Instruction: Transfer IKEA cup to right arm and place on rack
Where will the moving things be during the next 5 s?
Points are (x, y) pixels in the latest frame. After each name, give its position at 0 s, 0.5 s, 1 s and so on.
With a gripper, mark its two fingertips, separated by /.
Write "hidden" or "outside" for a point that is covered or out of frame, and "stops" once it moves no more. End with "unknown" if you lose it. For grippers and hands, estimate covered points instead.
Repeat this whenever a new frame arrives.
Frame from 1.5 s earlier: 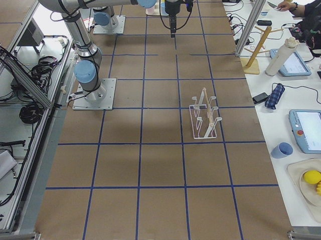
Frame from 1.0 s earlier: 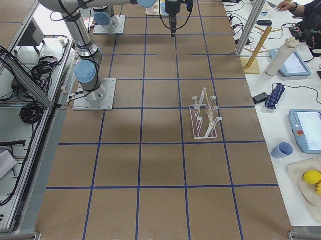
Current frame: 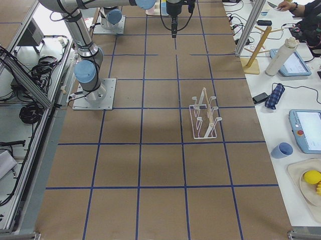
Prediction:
robot's right gripper: (174, 27)/(174, 38) (173, 26)/(173, 38) (172, 26)/(172, 37) (172, 26)/(172, 38) (173, 26)/(172, 38) (173, 26)/(172, 38) (173, 26)/(172, 38) (173, 27)/(172, 38) (172, 26)/(171, 38) (170, 25)/(167, 37) (170, 22)/(164, 37)

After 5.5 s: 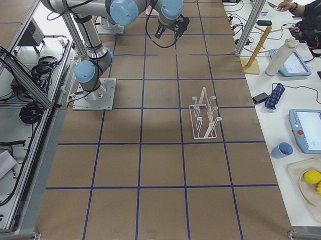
robot's left gripper: outside outside (176, 5)/(176, 4) (171, 8)/(171, 7) (165, 9)/(165, 8) stops
robot's right gripper: (168, 18)/(159, 33) (171, 12)/(161, 27) (172, 8)/(161, 23) (174, 5)/(164, 19) (175, 0)/(166, 15) outside/(164, 14) outside/(162, 14) outside/(161, 12) outside/(160, 12) stops

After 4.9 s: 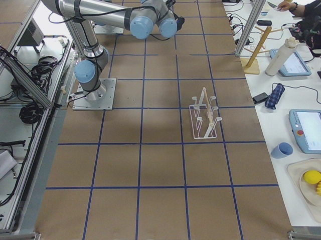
robot's left gripper: (165, 8)/(165, 8) (165, 8)/(165, 8) (165, 8)/(165, 8) (165, 8)/(165, 8) (165, 9)/(165, 8) (165, 11)/(165, 5) (167, 11)/outside (170, 8)/outside (170, 3)/outside (169, 1)/(171, 0) outside
robot's right gripper: (169, 0)/(160, 13) (170, 0)/(163, 11) (171, 0)/(163, 11) (171, 1)/(164, 10) (171, 1)/(164, 10) (171, 1)/(164, 10) (174, 3)/(167, 12) (173, 15)/(168, 26) (173, 35)/(170, 46) (178, 53)/(177, 63) (184, 67)/(184, 76)

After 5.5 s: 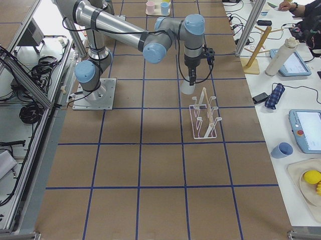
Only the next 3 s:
pale grey IKEA cup: (188, 86) (190, 89) (192, 92) (193, 97) (194, 100) stops
robot's right gripper: (191, 76)/(191, 85) (193, 80)/(194, 89) (195, 83)/(196, 91) (195, 85)/(197, 93) (196, 85)/(198, 96) (189, 75)/(190, 88) (171, 46)/(172, 58)

